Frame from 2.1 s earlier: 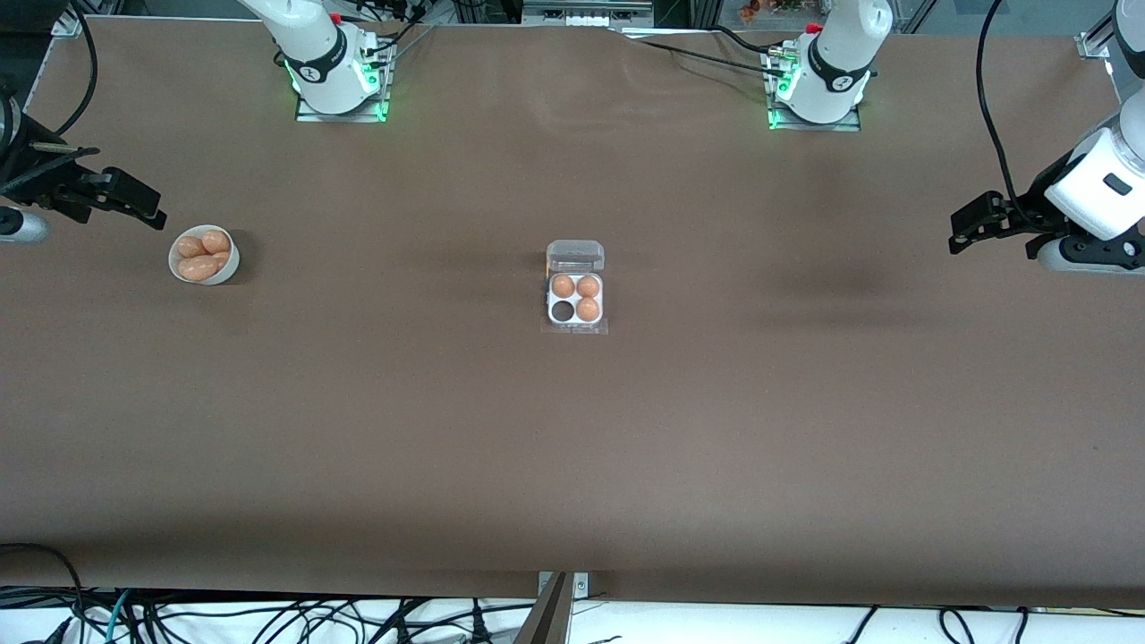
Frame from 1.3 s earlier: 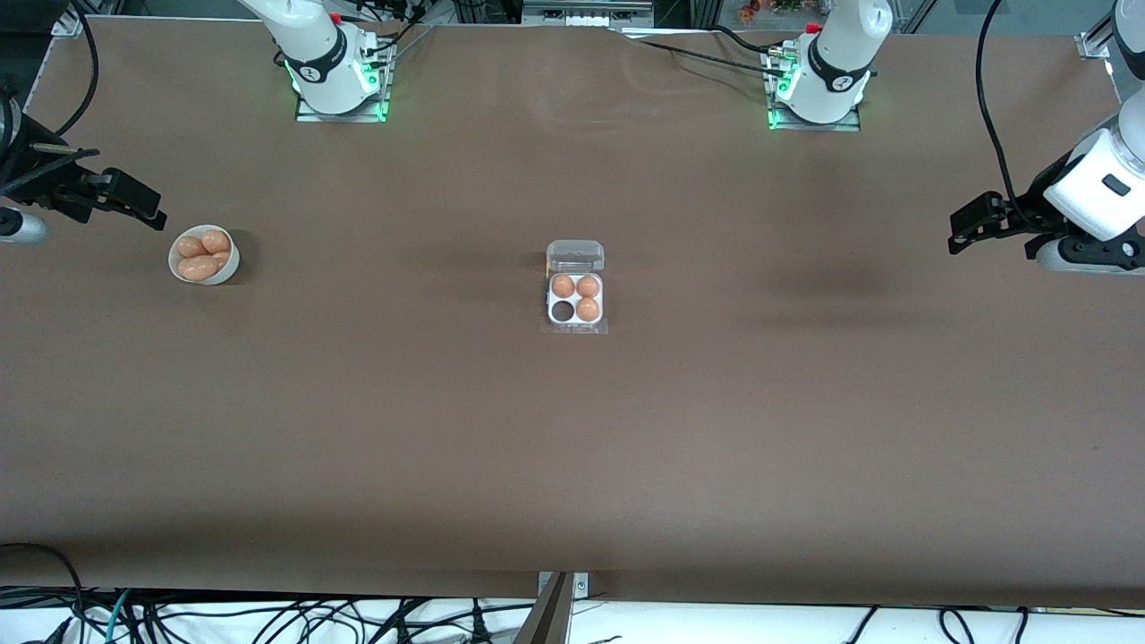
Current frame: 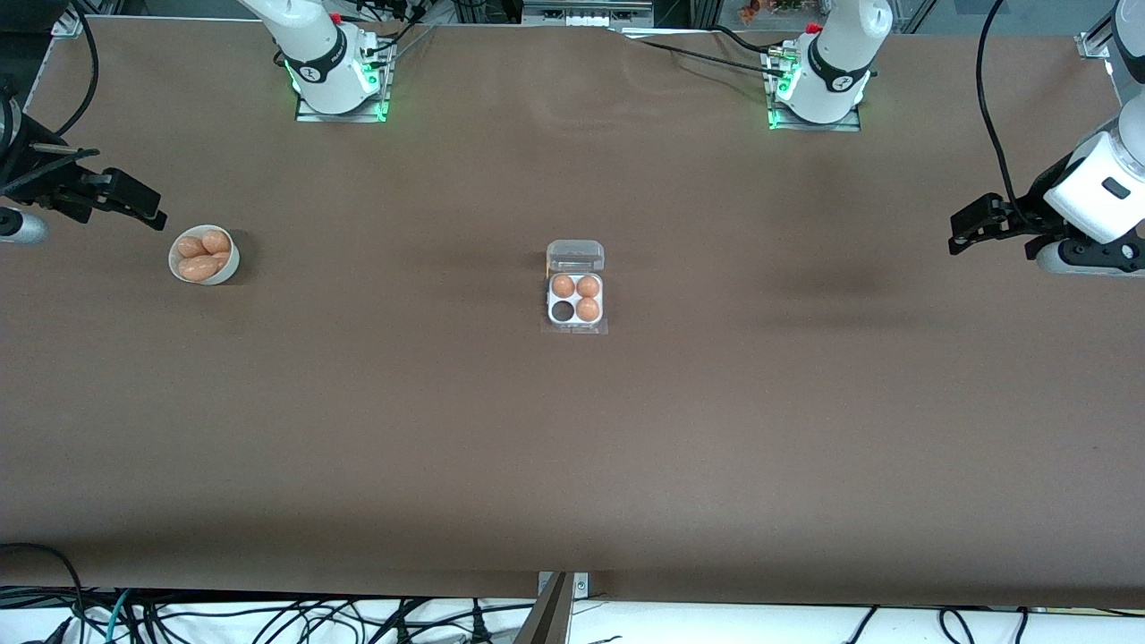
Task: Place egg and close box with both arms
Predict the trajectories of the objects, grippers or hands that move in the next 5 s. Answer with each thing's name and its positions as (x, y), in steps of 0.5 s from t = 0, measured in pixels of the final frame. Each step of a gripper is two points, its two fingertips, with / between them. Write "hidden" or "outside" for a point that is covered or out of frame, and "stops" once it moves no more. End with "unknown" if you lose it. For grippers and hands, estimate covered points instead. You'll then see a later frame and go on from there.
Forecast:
robot's right gripper: (91, 217)/(159, 223) (91, 217)/(159, 224) (124, 239)/(188, 246) (127, 266)/(182, 283) (135, 276)/(183, 305) (163, 277)/(200, 307) (173, 268)/(205, 298) (181, 263)/(208, 296) (189, 263)/(214, 294) stops

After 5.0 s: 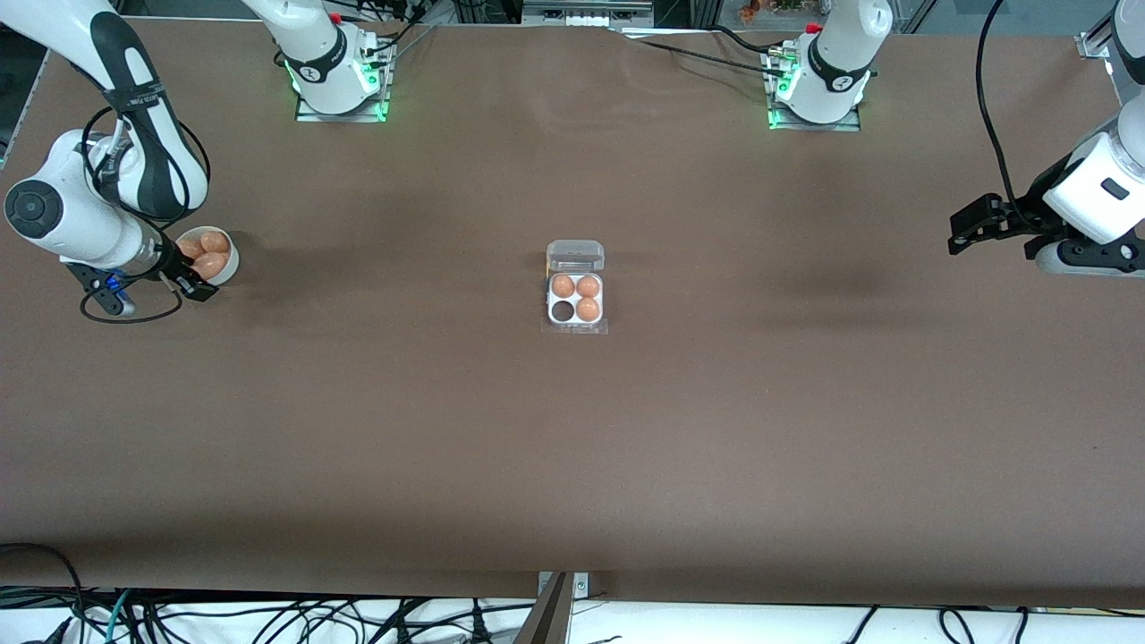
brown egg: (206, 265) (206, 267) (207, 267) (209, 265) (209, 263) (197, 261) (221, 269) (261, 279) (347, 291) (402, 299) (451, 302)
robot's right gripper: (190, 265)/(212, 290) (190, 260)/(214, 285) (192, 260)/(213, 283) (195, 262)/(212, 280) (195, 264)/(211, 280) (183, 262)/(199, 279) (185, 271)/(204, 287) (243, 282)/(262, 297) (336, 293)/(351, 312) (387, 298)/(403, 317) (428, 300)/(443, 320)

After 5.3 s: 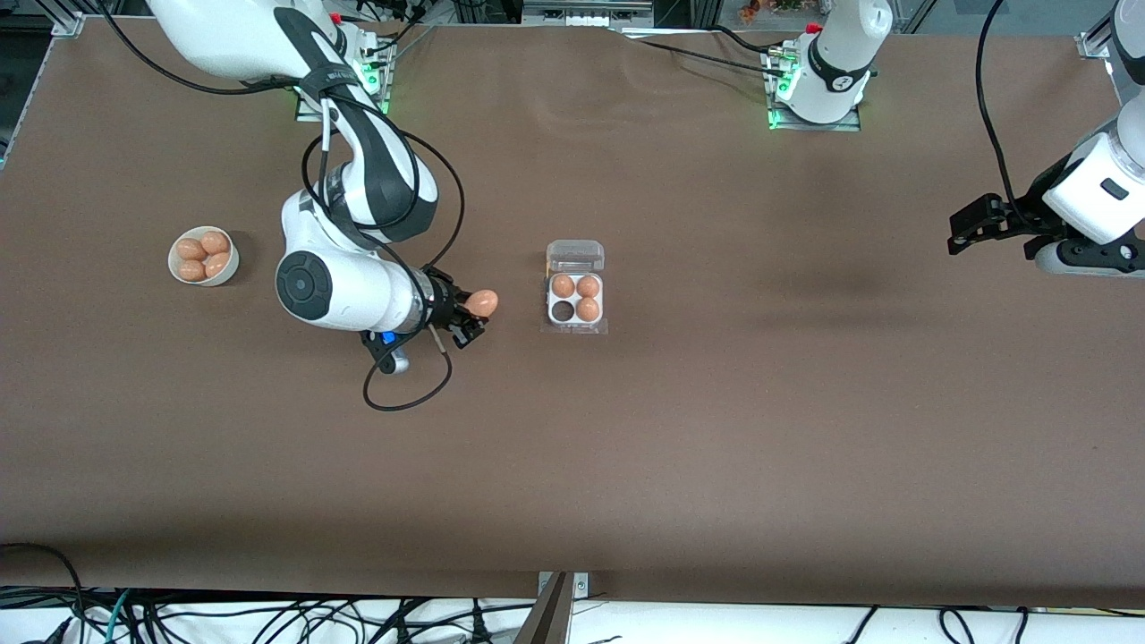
brown egg: (481, 304) (526, 311) (538, 325) (552, 309) (564, 301) (565, 304) (567, 303) (568, 303) (567, 305) stops
robot's right gripper: (468, 300)/(482, 321) (517, 303)/(525, 328) (535, 316)/(540, 342) (549, 301)/(555, 324) (561, 293)/(566, 315) (562, 296)/(568, 317) (563, 297)/(569, 317) (566, 294)/(572, 315) (563, 288)/(573, 319) (554, 292)/(566, 333) (489, 315)/(510, 349)

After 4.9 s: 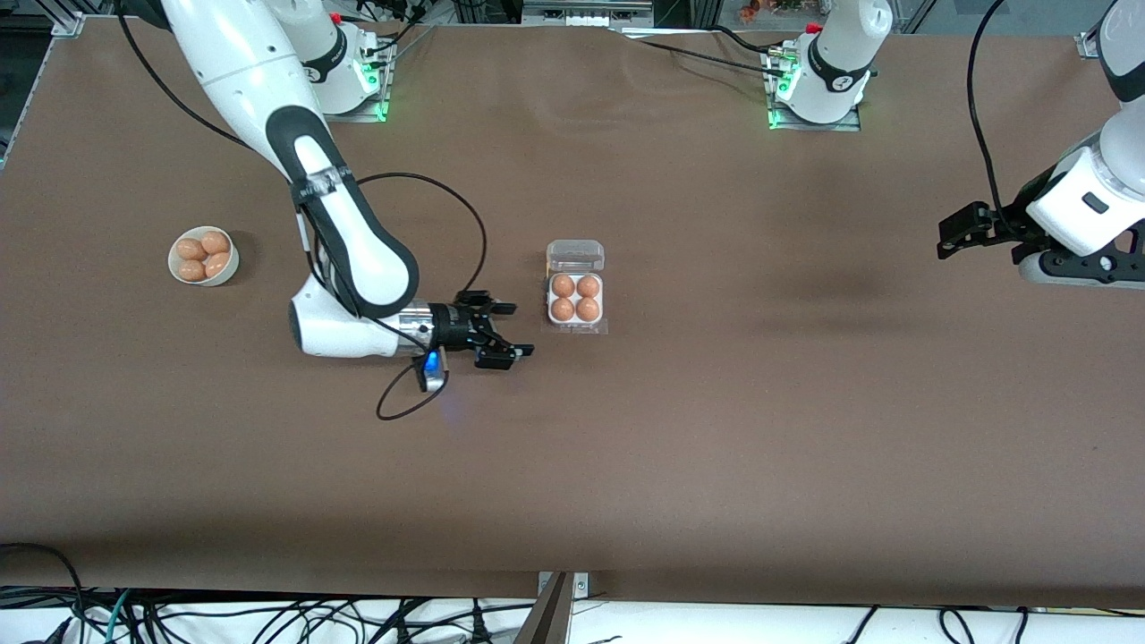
robot's left gripper: (942, 251)/(1012, 255) (926, 266)/(978, 270) (874, 277)/(900, 279) (835, 257)/(836, 258) (765, 245)/(766, 245) (685, 214)/(686, 214) (631, 201)/(631, 201) (595, 190)/(595, 190) (577, 194)/(577, 194) (569, 205)/(570, 205) (572, 215)/(572, 214)
robot's right gripper: (518, 309)/(534, 347) (383, 334)/(422, 354) (229, 294)/(290, 303) (83, 218)/(156, 234) (69, 218)/(142, 232) (75, 226)/(148, 239) (89, 222)/(159, 233) (96, 223)/(165, 234) stops

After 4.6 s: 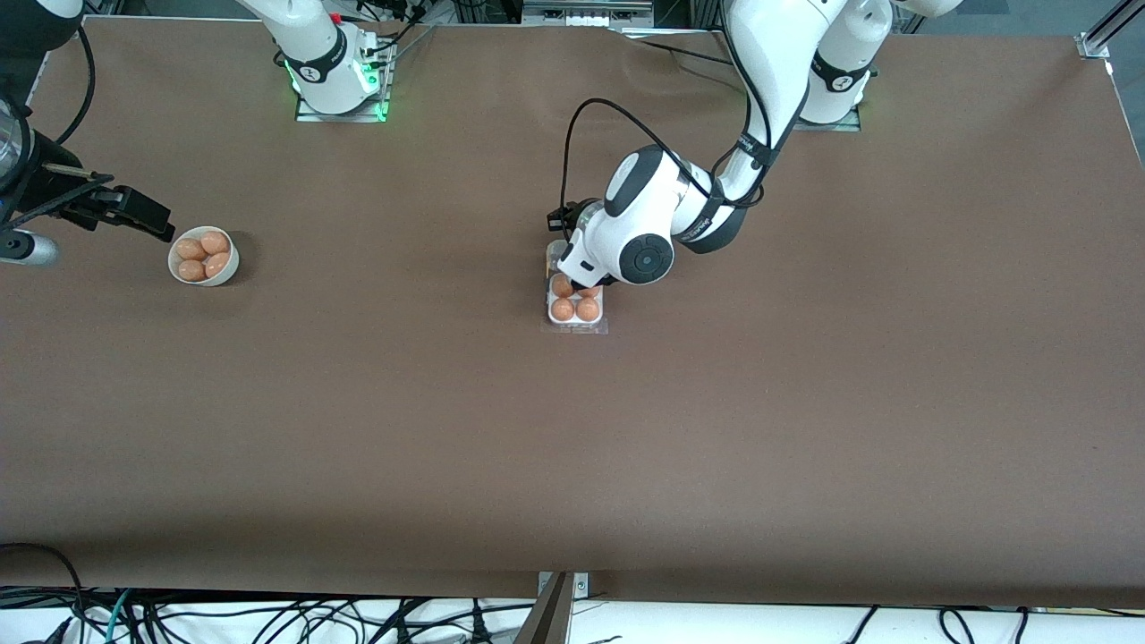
robot's left gripper: (569, 205)/(569, 205) (571, 216)/(572, 216) (568, 229)/(569, 229) (568, 247)/(569, 247) (576, 272)/(577, 271) (645, 306)/(672, 299) (766, 354)/(824, 333) (905, 338)/(974, 330) (981, 298)/(1056, 299) (975, 290)/(1048, 291) (994, 257)/(1070, 259)

